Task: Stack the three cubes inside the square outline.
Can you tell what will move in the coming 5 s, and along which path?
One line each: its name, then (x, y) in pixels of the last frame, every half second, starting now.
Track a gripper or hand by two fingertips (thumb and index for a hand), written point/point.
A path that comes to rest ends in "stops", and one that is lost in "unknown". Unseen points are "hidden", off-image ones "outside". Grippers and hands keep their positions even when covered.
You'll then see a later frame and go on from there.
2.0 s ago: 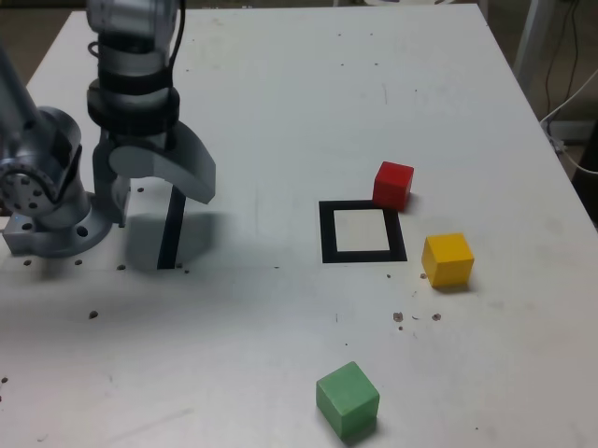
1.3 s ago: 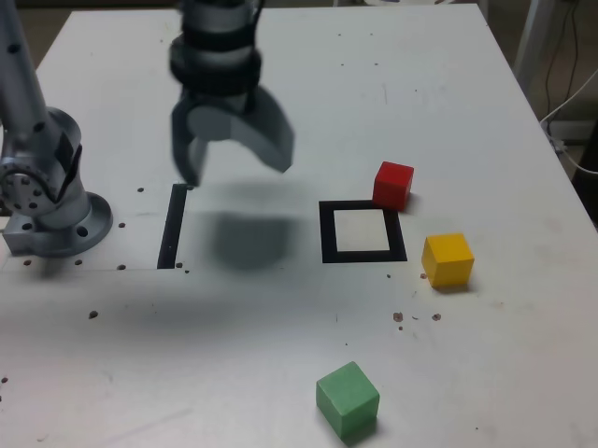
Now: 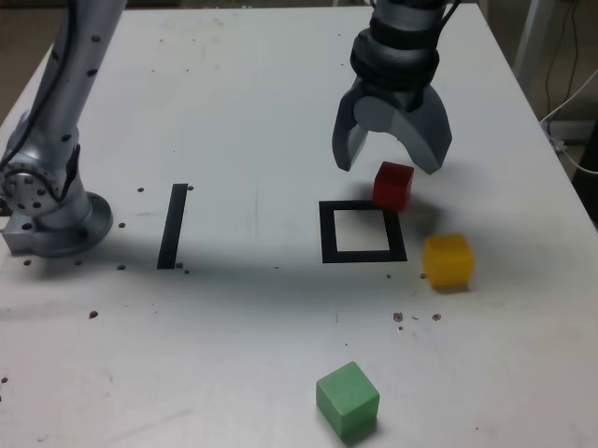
red cube: (393, 186) (392, 186) (392, 186) (379, 190) (366, 194) (356, 202) (358, 219) stops
gripper: (429, 189)/(356, 161) (415, 210)/(363, 187) (384, 195)/(365, 187) (382, 193)/(365, 185) (376, 183)/(360, 177) (362, 214)/(344, 210) (361, 230)/(343, 227) (400, 232)/(341, 221) (416, 234)/(337, 219) (412, 174)/(330, 162) (483, 234)/(393, 217)

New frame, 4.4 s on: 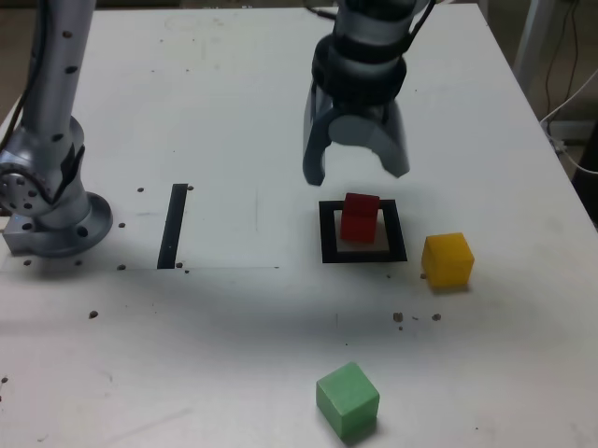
yellow cube: (448, 259) (448, 259) (448, 259) (448, 259) (448, 259) (450, 259) (435, 231) (392, 199) (353, 178) (359, 184) (360, 188)
gripper: (400, 181)/(320, 169) (472, 218)/(382, 202) (505, 261)/(416, 245) (484, 290)/(420, 275) (447, 277)/(427, 273) (449, 278)/(430, 274) (444, 251)/(423, 247) (382, 208)/(360, 203) (356, 199)/(337, 193) (363, 205)/(343, 200) (365, 208)/(346, 203)

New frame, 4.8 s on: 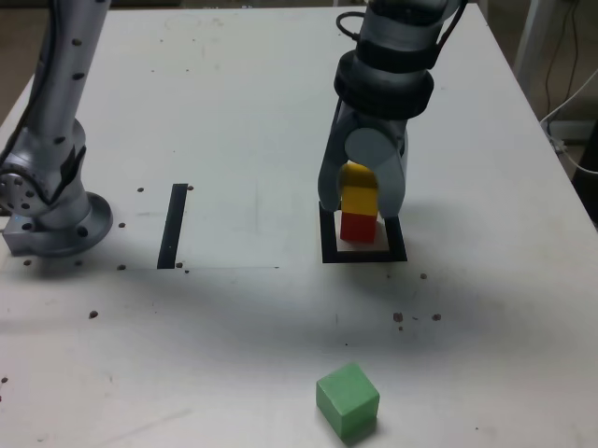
human hand: outside (14, 119)/(26, 98) outside outside outside (3, 244)/(8, 228) (4, 238)/(11, 217) outside outside outside (22, 231)/(21, 214)
gripper: (364, 208)/(345, 203) (389, 216)/(344, 205) (404, 223)/(341, 206) (409, 199)/(323, 180) (396, 229)/(298, 210) (394, 302)/(291, 255) (376, 383)/(285, 309) outside/(307, 367) outside/(315, 379) (346, 428)/(328, 407) (343, 428)/(326, 408)

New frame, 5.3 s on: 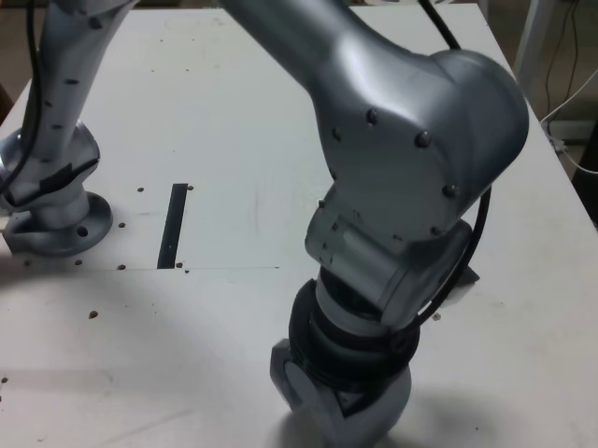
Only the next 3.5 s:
green cube: hidden hidden (364, 141) (355, 143) (359, 156) (362, 161) (365, 165) (367, 169)
gripper: (340, 423)/(323, 403) (367, 231)/(346, 219) (371, 158)/(350, 153) (356, 170)/(336, 164) (362, 183)/(342, 177) (425, 206)/(342, 182) (422, 195)/(336, 170) (334, 133)/(245, 124)

